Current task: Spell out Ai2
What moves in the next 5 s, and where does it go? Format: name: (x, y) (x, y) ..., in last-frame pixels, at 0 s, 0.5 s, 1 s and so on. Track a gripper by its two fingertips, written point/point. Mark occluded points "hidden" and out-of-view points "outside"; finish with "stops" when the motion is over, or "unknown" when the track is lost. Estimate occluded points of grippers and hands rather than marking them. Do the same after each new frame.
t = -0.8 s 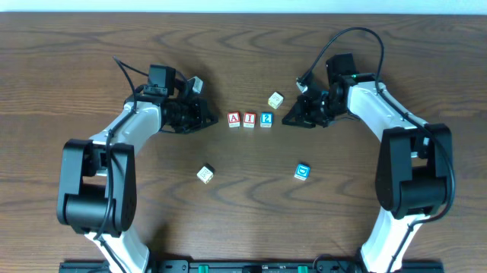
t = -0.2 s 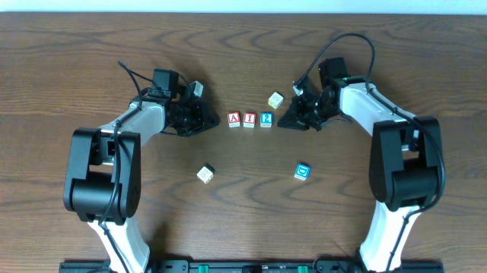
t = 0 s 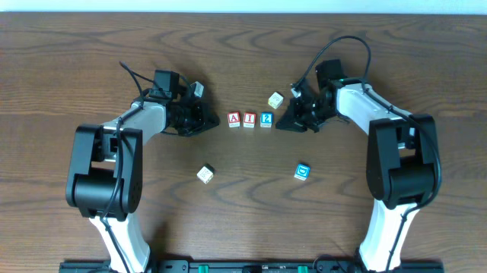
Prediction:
robot's left gripper: (217, 123)/(217, 123) (222, 118)/(223, 118) (229, 118)/(229, 118) (231, 117)/(231, 117) (231, 117)/(231, 117) (231, 117)/(231, 117) (231, 117)/(231, 117) (231, 116)/(232, 115) (223, 117)/(223, 117) (200, 114)/(201, 114) (169, 193)/(170, 193)
robot's right gripper: (277, 126)/(277, 126) (272, 124)/(272, 124) (273, 124)/(273, 124) (271, 123)/(271, 123) (270, 124)/(270, 124) (271, 120)/(271, 120) (270, 117)/(270, 117) (268, 118)/(268, 118) (276, 121)/(276, 121) (307, 119)/(307, 119) (320, 178)/(320, 178)

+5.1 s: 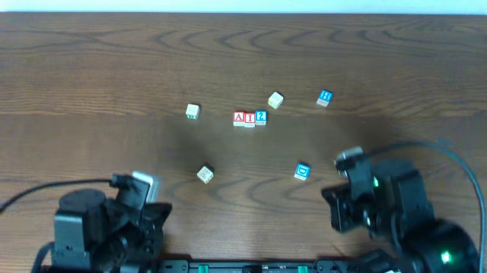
robot's left gripper: (169, 206)/(170, 206) (154, 209)/(190, 219) (152, 208)/(189, 218) (142, 179)/(181, 196) (149, 182)/(184, 196) (146, 184)/(181, 196) stops
robot's right gripper: (322, 192)/(322, 192) (306, 218)/(341, 214) (306, 218)/(341, 214) (306, 218)/(341, 215) (306, 218)/(341, 215) (306, 218)/(341, 215) (306, 218)/(341, 215) (306, 217)/(341, 214) (320, 182)/(360, 168) (318, 198)/(353, 180) (317, 200)/(352, 181)

